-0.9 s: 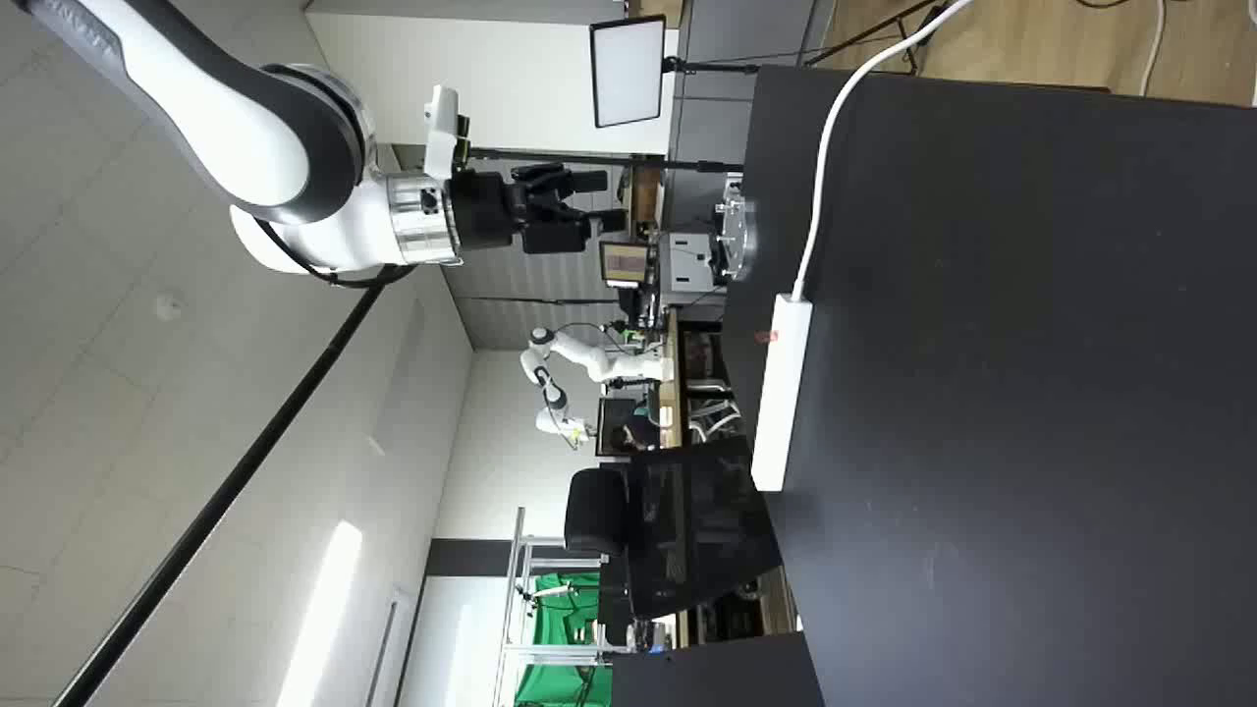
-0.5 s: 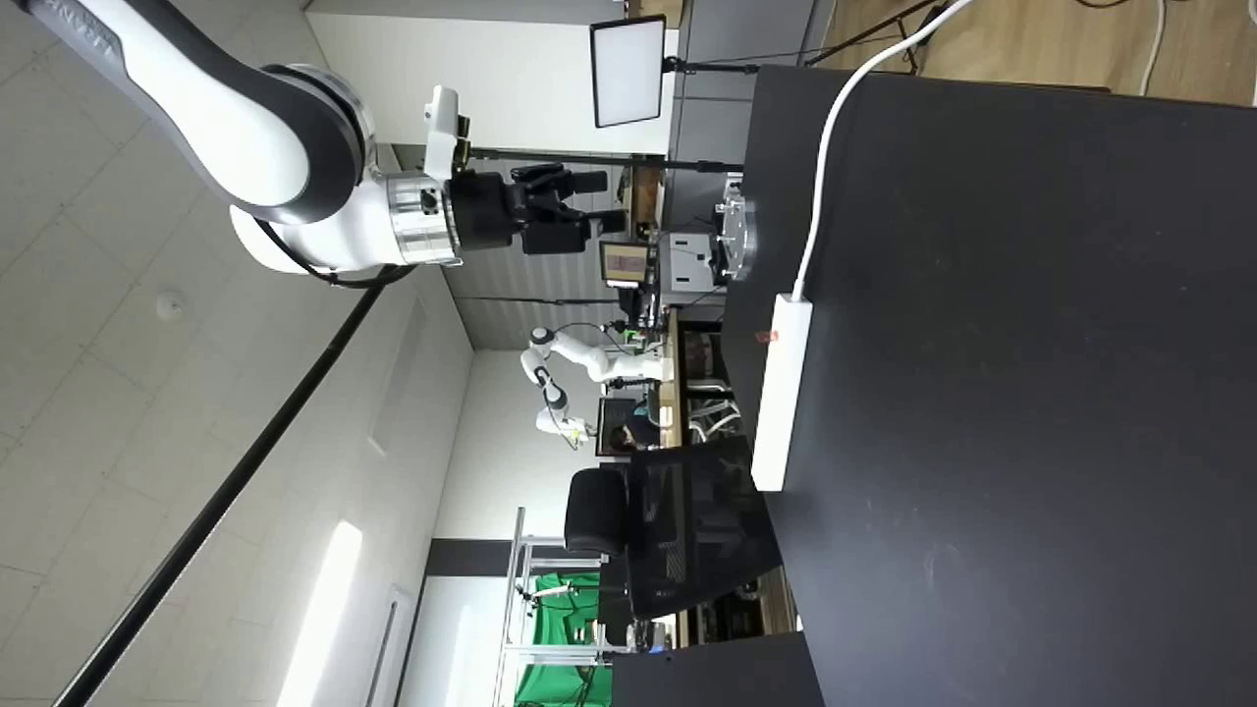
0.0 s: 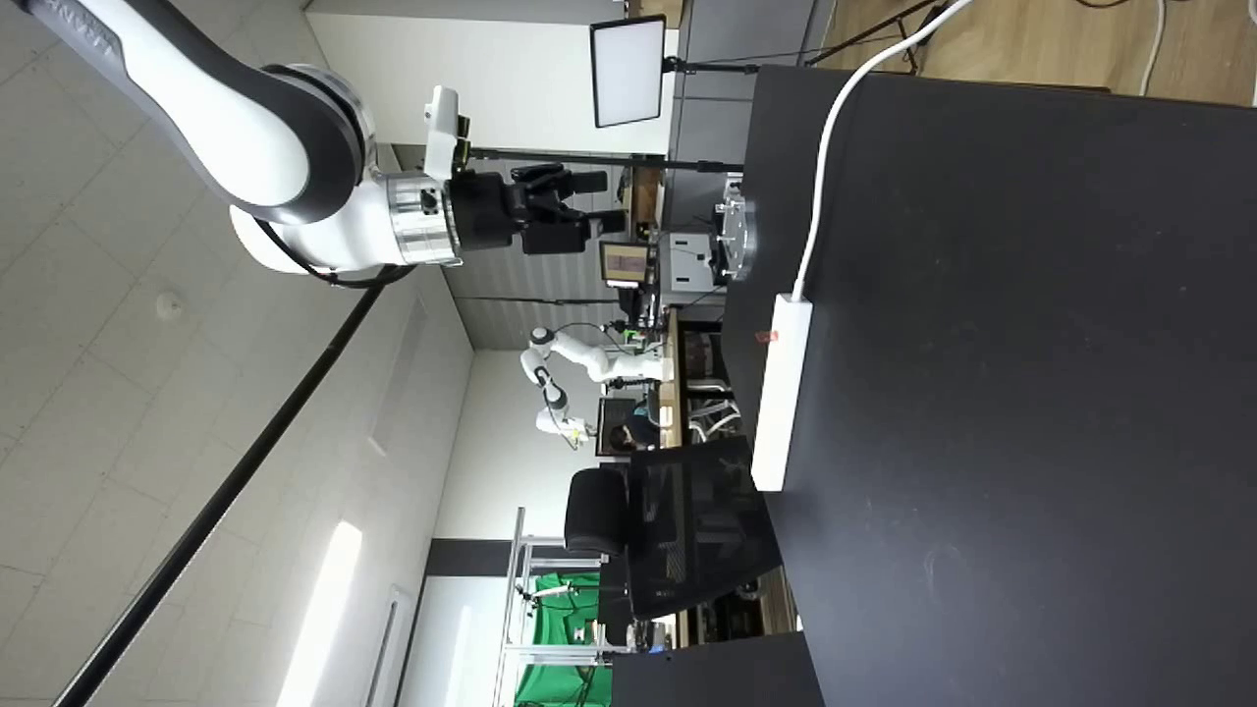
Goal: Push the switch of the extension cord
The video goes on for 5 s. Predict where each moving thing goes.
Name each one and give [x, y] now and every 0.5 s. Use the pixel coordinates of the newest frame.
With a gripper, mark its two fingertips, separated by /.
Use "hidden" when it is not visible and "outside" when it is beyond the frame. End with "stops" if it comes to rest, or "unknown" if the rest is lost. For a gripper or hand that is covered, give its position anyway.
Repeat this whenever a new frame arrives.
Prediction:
black robot gripper: [607, 181]/[625, 220] [610, 188]/[627, 225] [632, 238]/[643, 268] [658, 297]/[664, 318] [660, 311]/[664, 316] [665, 314]/[667, 318] [675, 312]/[677, 316] [719, 292]/[721, 297] [757, 277]/[759, 283] [763, 293]/[765, 299] [768, 310]/[770, 316]

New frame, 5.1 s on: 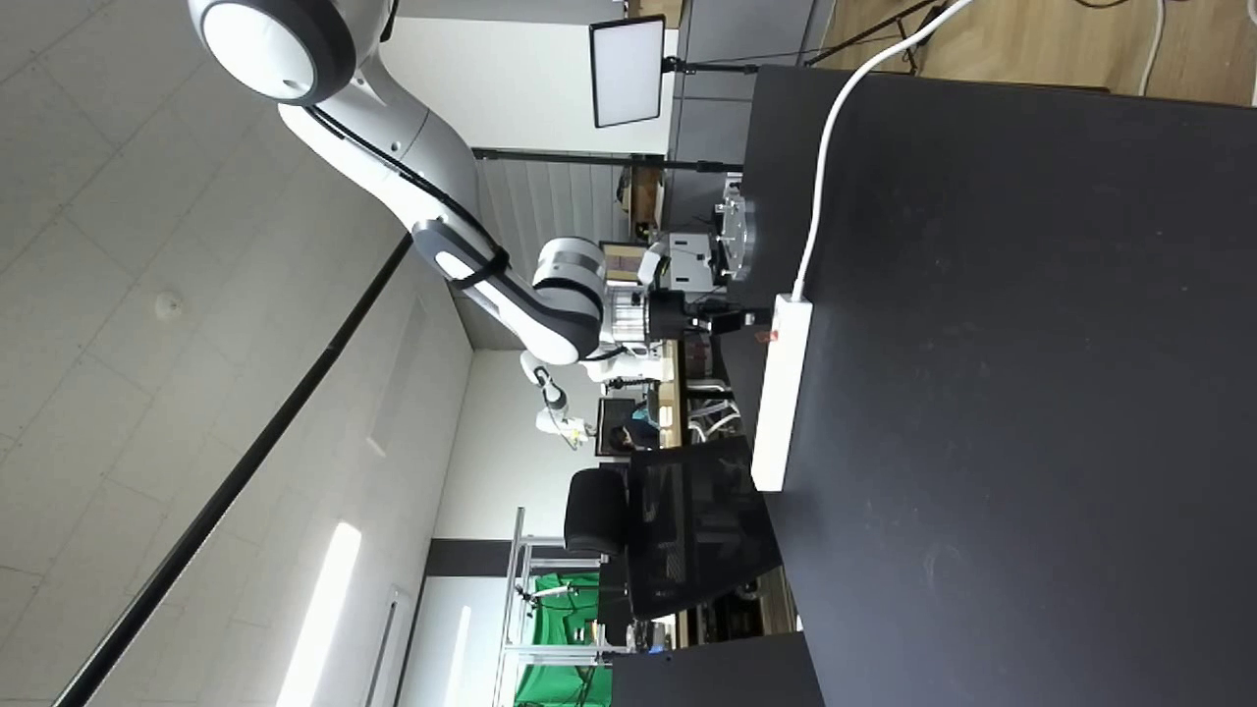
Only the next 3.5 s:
black robot gripper: [770, 314]/[772, 320] [776, 322]/[778, 328] [778, 324]/[780, 330] [779, 332]/[780, 338] [779, 339]/[780, 345] [778, 346]/[778, 352] [758, 342]/[759, 348] [664, 318]/[666, 324]

